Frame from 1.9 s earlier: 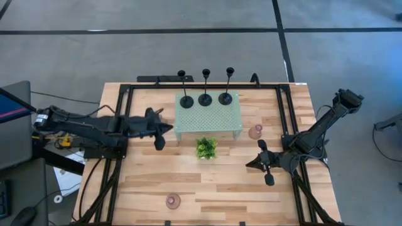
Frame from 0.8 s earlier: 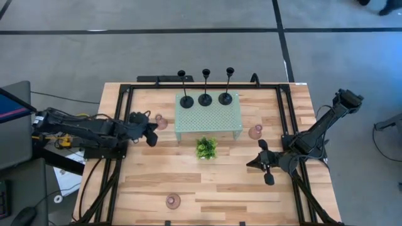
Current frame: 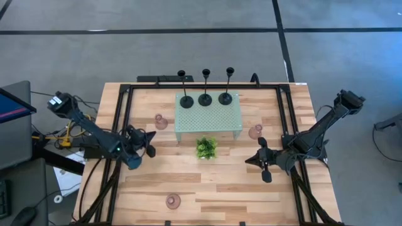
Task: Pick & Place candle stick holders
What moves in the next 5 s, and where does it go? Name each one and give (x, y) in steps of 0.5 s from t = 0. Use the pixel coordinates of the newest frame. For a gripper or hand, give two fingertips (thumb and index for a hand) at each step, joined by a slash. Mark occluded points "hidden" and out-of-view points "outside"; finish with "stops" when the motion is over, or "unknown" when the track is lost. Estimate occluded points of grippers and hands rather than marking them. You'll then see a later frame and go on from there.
robot's left gripper: (156, 132)/(156, 132) (157, 134)/(157, 134) (155, 129)/(158, 132) (150, 120)/(159, 125) (152, 120)/(161, 124) (153, 118)/(162, 123) (155, 116)/(164, 119) (159, 116)/(167, 119) (159, 116)/(167, 119) (161, 119)/(168, 122) (159, 123)/(164, 127)

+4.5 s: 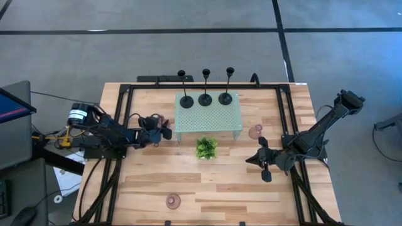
pink glass candlestick holder: (162, 124) (163, 129) (164, 135) (165, 141) (174, 133) (183, 126) (188, 121) stops
robot's left gripper: (161, 119)/(168, 122) (159, 123)/(164, 127) (163, 129)/(165, 131) (166, 134)/(169, 138) (171, 135)/(172, 140) (187, 117)/(190, 122) (191, 112)/(194, 116) (189, 112)/(193, 116) (188, 111)/(192, 115) (187, 108)/(193, 114) (187, 108)/(193, 117)

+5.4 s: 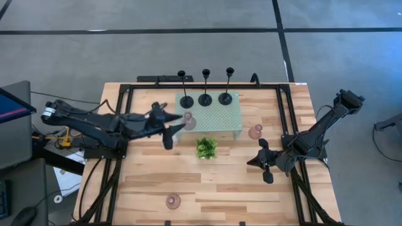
pink glass candlestick holder: (188, 122) (188, 122) (188, 122) (188, 122) (188, 122) (190, 115) (190, 114) (193, 115) (197, 116) (201, 117) (204, 118)
robot's left gripper: (181, 116)/(184, 123) (195, 131)/(195, 131) (193, 125)/(194, 125) (189, 134)/(189, 134) (186, 121)/(186, 121) (193, 118)/(193, 118) (183, 114)/(183, 114) (183, 108)/(183, 108) (192, 108)/(192, 108) (198, 111)/(198, 111) (201, 110)/(201, 110)

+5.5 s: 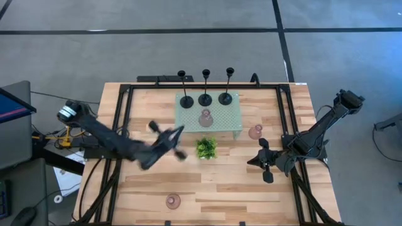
robot's left gripper: (183, 123)/(183, 123) (157, 185)/(157, 185) (160, 215)/(160, 215) (161, 213)/(161, 213) (162, 200)/(162, 201) (168, 197)/(167, 204) (168, 198)/(166, 209) (173, 197)/(170, 211) (179, 195)/(176, 208) (180, 195)/(177, 207) (182, 193)/(181, 200)

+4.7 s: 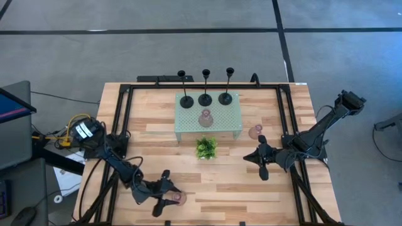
pink glass candlestick holder: (179, 198) (180, 196) (181, 194) (185, 181) (188, 172) (190, 163) (188, 133) (186, 118) stops
robot's left gripper: (181, 193)/(179, 204) (181, 194)/(180, 201) (182, 190)/(182, 197) (185, 174)/(186, 181) (189, 161)/(190, 167) (189, 156)/(190, 162) (185, 126)/(188, 132) (182, 106)/(186, 111) (186, 106)/(190, 110) (186, 108)/(191, 112) (186, 108)/(192, 113)

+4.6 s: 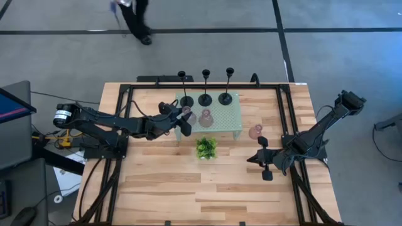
hand on the left: outside outside (191, 12)/(186, 16) (233, 22)/(228, 26) (263, 28)/(258, 31) (286, 35)/(281, 38) (305, 38)/(300, 40) (303, 36)/(297, 38) (315, 32)/(309, 35) (334, 27)/(328, 29) (337, 26)/(331, 28)
hand on the right: outside outside outside outside outside (314, 9)/(316, 12) (324, 19)/(325, 22) outside outside outside outside
robot's left gripper: (186, 108)/(191, 112) (186, 107)/(192, 113) (186, 100)/(192, 107) (187, 113)/(190, 118) (189, 137)/(189, 137) (183, 154)/(183, 154) (181, 158)/(181, 158) stops
robot's right gripper: (247, 161)/(247, 161) (247, 161)/(247, 161) (247, 161)/(247, 161) (247, 161)/(247, 161) (247, 155)/(247, 155) (253, 157)/(253, 157) (249, 153)/(249, 153) (250, 146)/(250, 146) (258, 156)/(258, 156) (255, 152)/(258, 149) (251, 139)/(260, 134)

